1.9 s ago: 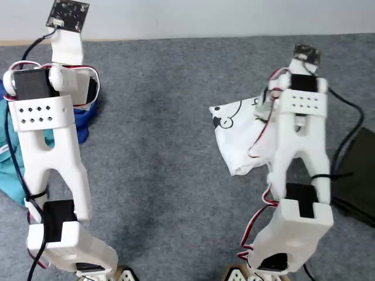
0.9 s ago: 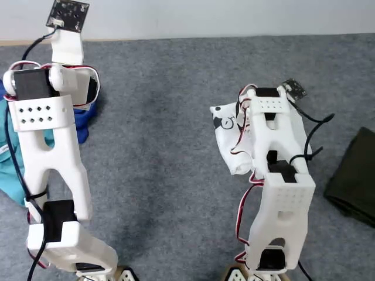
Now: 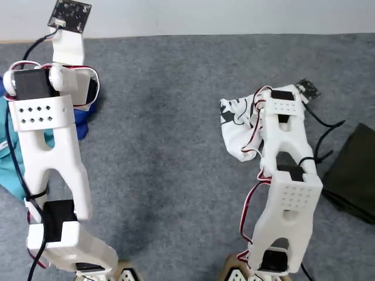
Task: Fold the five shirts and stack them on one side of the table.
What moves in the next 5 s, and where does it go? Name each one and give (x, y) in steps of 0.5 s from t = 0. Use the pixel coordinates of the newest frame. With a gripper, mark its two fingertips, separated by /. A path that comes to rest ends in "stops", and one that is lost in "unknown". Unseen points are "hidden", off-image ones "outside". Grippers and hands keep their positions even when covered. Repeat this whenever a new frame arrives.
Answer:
white printed shirt: (262, 125) (278, 126) (316, 143) (353, 154) (363, 163) (368, 171) (370, 170) (366, 173) stops
right gripper: (274, 120)/(279, 124) (294, 120)/(300, 123) (335, 137)/(341, 139) (367, 150)/(373, 152) outside outside outside outside outside (356, 160)/(370, 169) (363, 170)/(374, 177)

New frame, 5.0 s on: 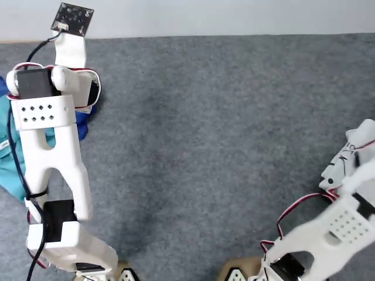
teal shirt: (25, 141) (25, 141) (25, 141) (25, 141) (25, 141) (25, 141) (25, 141) (25, 140) (29, 135) (64, 94) (127, 115)
left gripper: (69, 108)/(77, 110) (69, 108)/(77, 110) (69, 108)/(77, 110) (68, 108)/(76, 110) (48, 119)/(57, 121) (16, 127)/(31, 129) (25, 127)/(42, 132) (33, 131)/(38, 133) (21, 113)/(25, 115) (47, 75)/(52, 77) (107, 82)/(112, 85)
right gripper: (363, 170)/(374, 177) outside outside outside outside (327, 156)/(335, 156) (319, 169)/(326, 169) (319, 169)/(326, 169) (319, 169)/(326, 169) (319, 169)/(326, 169) (312, 182)/(320, 182)

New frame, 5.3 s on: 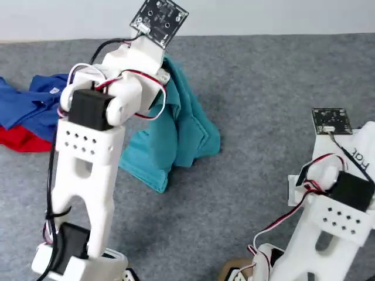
teal shirt: (165, 130) (141, 137) (97, 158) (96, 162) (94, 165) (94, 167) (94, 167) (94, 167) (100, 165) (116, 161) (144, 157)
left gripper: (142, 88)/(146, 91) (77, 109)/(81, 112) (29, 143)/(34, 147) (46, 142)/(54, 147) (63, 141)/(75, 147) (76, 138)/(92, 148) (79, 136)/(97, 149) (87, 138)/(97, 145) (109, 139)/(113, 143) (151, 140)/(155, 144) (183, 138)/(190, 147)
right gripper: (308, 190)/(315, 190) (308, 190)/(315, 190) (308, 190)/(315, 190) (306, 192)/(314, 192) (305, 193)/(313, 193) (301, 194)/(308, 193) (284, 191)/(291, 190) (280, 191)/(287, 189) (280, 191)/(287, 189) (280, 191)/(287, 189) (304, 194)/(311, 193)

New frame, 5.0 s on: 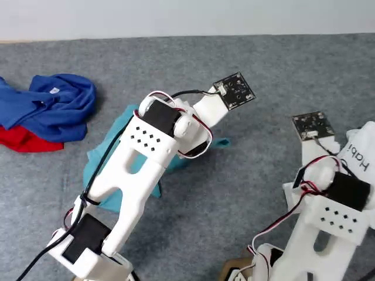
left gripper: (183, 138)/(190, 147) (149, 119)/(156, 126) (88, 130)/(95, 134) (27, 141)/(34, 142) (15, 143)/(22, 143) (15, 143)/(22, 143) (16, 144)/(23, 145) stops
right gripper: (304, 194)/(311, 193) (296, 188)/(304, 187) (250, 180)/(259, 173) (205, 172)/(213, 160) (192, 174)/(201, 160) (189, 177)/(199, 162) (190, 177)/(199, 162) (191, 176)/(199, 163) (195, 170)/(198, 164) (201, 149)/(204, 145) (201, 132)/(205, 127)

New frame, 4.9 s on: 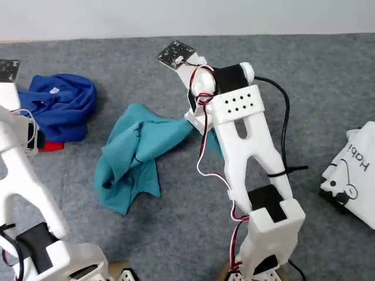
teal shirt: (146, 152) (142, 157) (140, 160) (145, 160) stops
right gripper: (206, 128)/(210, 124) (181, 148)/(184, 143) (161, 167)/(165, 161) (166, 181)/(172, 171) (179, 183)/(186, 172) (190, 178)/(198, 166) (182, 178)/(189, 167) (169, 174)/(174, 165) (156, 169)/(159, 164) (143, 179)/(146, 172) (130, 192)/(133, 183)

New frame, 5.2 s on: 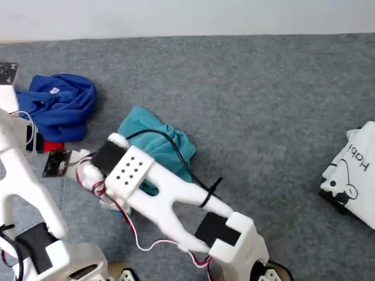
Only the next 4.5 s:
teal shirt: (145, 159) (145, 159) (145, 159) (145, 159) (145, 159) (145, 160) (148, 162) (158, 159) stops
right gripper: (124, 197)/(128, 187) (150, 186)/(155, 176) (171, 177)/(177, 166) (173, 177)/(180, 166) (176, 176)/(182, 165) (183, 163)/(187, 158) (202, 153)/(207, 147) (232, 146)/(238, 137) (228, 146)/(236, 132) (222, 146)/(232, 133)

